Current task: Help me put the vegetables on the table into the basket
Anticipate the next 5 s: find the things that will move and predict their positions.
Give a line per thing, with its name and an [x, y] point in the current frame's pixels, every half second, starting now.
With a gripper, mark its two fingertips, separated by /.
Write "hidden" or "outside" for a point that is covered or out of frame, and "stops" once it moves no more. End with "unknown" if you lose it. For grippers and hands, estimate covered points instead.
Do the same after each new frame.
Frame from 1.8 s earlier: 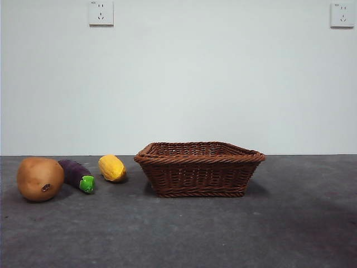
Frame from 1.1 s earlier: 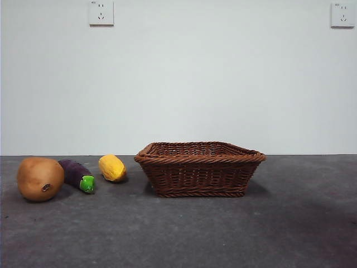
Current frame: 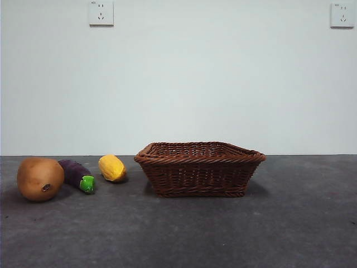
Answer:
brown wicker basket: [200, 169] [200, 169] [200, 169] [200, 169] [200, 169] [200, 169] [208, 169] [234, 68] [270, 47] [284, 47] [281, 46]
left gripper: outside outside outside outside outside outside outside [25, 51]/[63, 11] [64, 70]/[104, 43] [89, 110]/[131, 96] [90, 154]/[134, 145]
right gripper: outside outside outside outside [226, 92]/[265, 112] [221, 154]/[253, 162] [228, 154]/[238, 154] [250, 48]/[255, 47] [283, 21]/[288, 19] [298, 17]/[304, 15] [295, 14]/[300, 12]

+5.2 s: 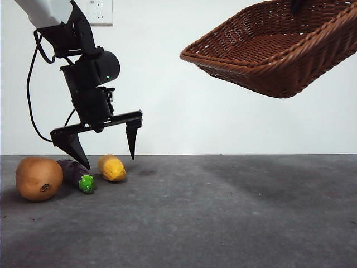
brown wicker basket: [279, 45] [279, 45] [276, 56] [258, 79] [225, 91] [193, 103] [191, 104] [215, 102] [233, 82] [237, 79] [239, 80]
yellow corn cob: [112, 168] [116, 168] [116, 125] [106, 33] [132, 26] [196, 80] [194, 102] [231, 99] [250, 80] [256, 77] [258, 78]
brown potato: [40, 179] [40, 179] [40, 179] [40, 179] [40, 179] [40, 179] [40, 179] [40, 179] [40, 179] [38, 179] [35, 160]
purple eggplant with green stem: [76, 175] [70, 179] [69, 179] [69, 179] [69, 179] [69, 179] [69, 179] [69, 179] [69, 179] [68, 179] [64, 179]
left gripper: [89, 169]/[133, 160] [104, 171]/[132, 164] [107, 123]/[128, 121] [98, 47]/[122, 49] outside [187, 74]/[217, 72] [186, 100]/[221, 87] [99, 39]/[141, 13] [27, 131]/[84, 121] [8, 168]/[67, 163] [7, 164]/[59, 161]
right gripper: [292, 13]/[298, 12] [290, 12]/[296, 10] [285, 26]/[291, 24] [266, 56]/[272, 54] [237, 70]/[243, 67] [211, 77]/[216, 75] [208, 79]/[214, 77] [226, 78]/[231, 76] [244, 59]/[249, 57] [248, 56]/[254, 55] [249, 57]/[254, 55]

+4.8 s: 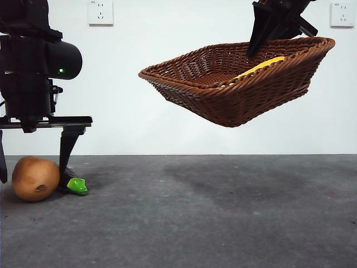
brown wicker basket: [238, 80] [239, 80] [236, 79] [184, 90] [177, 98] [178, 95] [214, 96] [234, 90] [230, 88] [234, 91] [231, 94]
yellow corn cob: [258, 78] [259, 78] [256, 76] hidden [192, 95] [193, 93] [230, 95] [251, 90] [251, 87] [253, 90] [249, 93]
brown potato: [36, 179] [32, 129] [42, 54] [111, 32] [145, 86] [150, 91] [188, 92] [210, 86] [208, 82] [211, 85] [208, 89]
purple eggplant with green stem: [66, 179] [61, 179] [57, 179] [57, 179] [57, 179] [57, 179] [57, 179] [57, 179] [57, 176] [61, 147] [65, 121]
left gripper: [5, 183]/[61, 180] [9, 131]/[57, 129] [23, 55]/[65, 52] [90, 31]/[131, 23] [127, 86]/[165, 82] [132, 92]/[174, 77] [63, 53]/[103, 35] [31, 136]/[78, 124] [27, 179]/[73, 169] [42, 148]/[76, 142] [56, 121]/[79, 118]
right gripper: [248, 56]/[254, 55] [249, 57]/[255, 56] [247, 58]/[252, 56] [200, 66]/[206, 64] [191, 69]/[197, 67] [193, 69]/[199, 67] [227, 72]/[233, 71] [246, 68]/[252, 66] [243, 66]/[248, 64] [245, 68]/[251, 67] [243, 71]/[249, 69]

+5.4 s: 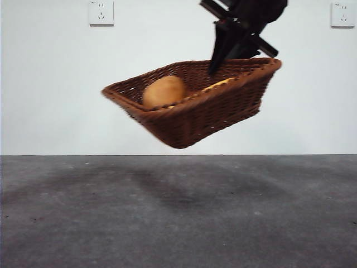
brown wicker basket: [191, 100] [169, 95] [169, 95] [170, 96] [187, 80] [256, 69] [306, 111] [310, 162] [310, 175] stops
yellow corn cob: [208, 99] hidden hidden hidden hidden hidden [331, 150] hidden hidden hidden hidden
brown potato: [164, 95] [129, 92] [126, 92] [128, 92] [144, 75] [217, 65] [272, 108] [277, 153] [278, 163] stops
purple eggplant with green stem: hidden [164, 64] [163, 77] [159, 87] hidden hidden [301, 137] [300, 151] [300, 163] stops
left gripper: outside [153, 74]/[173, 60] [137, 85]/[176, 67] [114, 54]/[163, 31] outside outside outside outside outside outside outside
right gripper: [210, 74]/[215, 73] [190, 73]/[196, 71] [189, 72]/[194, 71] [189, 73]/[195, 71] [207, 59]/[212, 58] [275, 51]/[281, 50] [328, 91]/[333, 89] [335, 142]/[340, 141] [331, 154]/[347, 158] [330, 135]/[356, 148] [350, 71]/[356, 89]

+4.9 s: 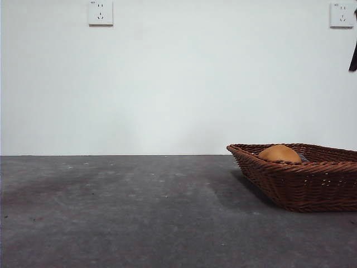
right gripper: [350, 71]/[356, 89] outside [324, 42]/[356, 59] [324, 37]/[356, 54] [324, 35]/[356, 51] [324, 35]/[356, 51] [325, 35]/[356, 51] [325, 35]/[356, 51] outside outside outside

